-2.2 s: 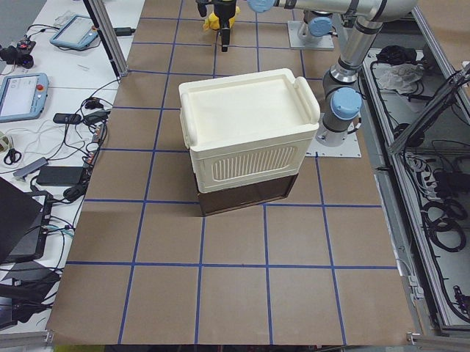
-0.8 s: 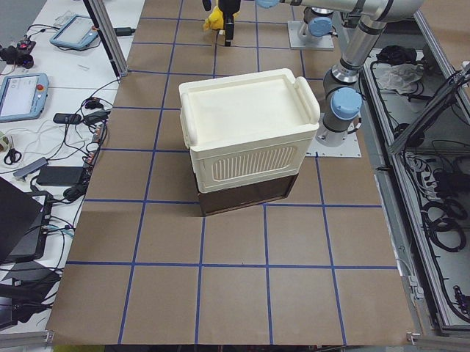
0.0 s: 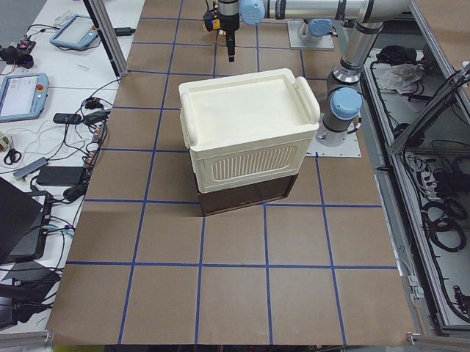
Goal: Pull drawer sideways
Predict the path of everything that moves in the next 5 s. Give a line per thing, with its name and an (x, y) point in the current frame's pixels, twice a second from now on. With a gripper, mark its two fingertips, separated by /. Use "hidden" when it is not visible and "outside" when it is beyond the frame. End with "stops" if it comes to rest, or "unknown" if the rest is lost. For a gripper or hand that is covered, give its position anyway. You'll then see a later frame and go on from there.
black two-finger gripper: (231, 62)/(231, 60) (237, 79)/(237, 78) (240, 94)/(239, 92) (240, 105)/(239, 103) (239, 111)/(238, 109) (237, 116)/(236, 115) (237, 119)/(236, 118) (236, 121)/(236, 120) (236, 121)/(236, 120) (236, 120)/(236, 118) (236, 116)/(236, 115)

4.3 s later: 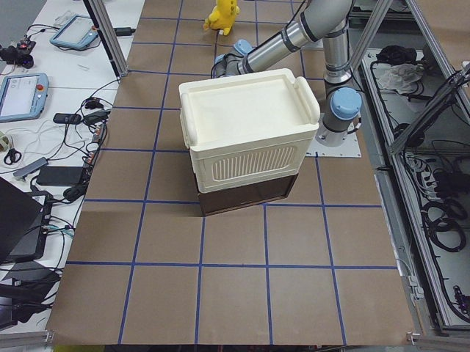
black two-finger gripper: (236, 121)/(236, 120) (236, 118)/(236, 116) (236, 114)/(236, 113) (235, 110)/(234, 108) (234, 105)/(233, 104) (232, 98)/(231, 96) (229, 89)/(229, 88) (227, 81)/(226, 80) (226, 69)/(225, 68) (225, 58)/(224, 56) (223, 46)/(223, 45)

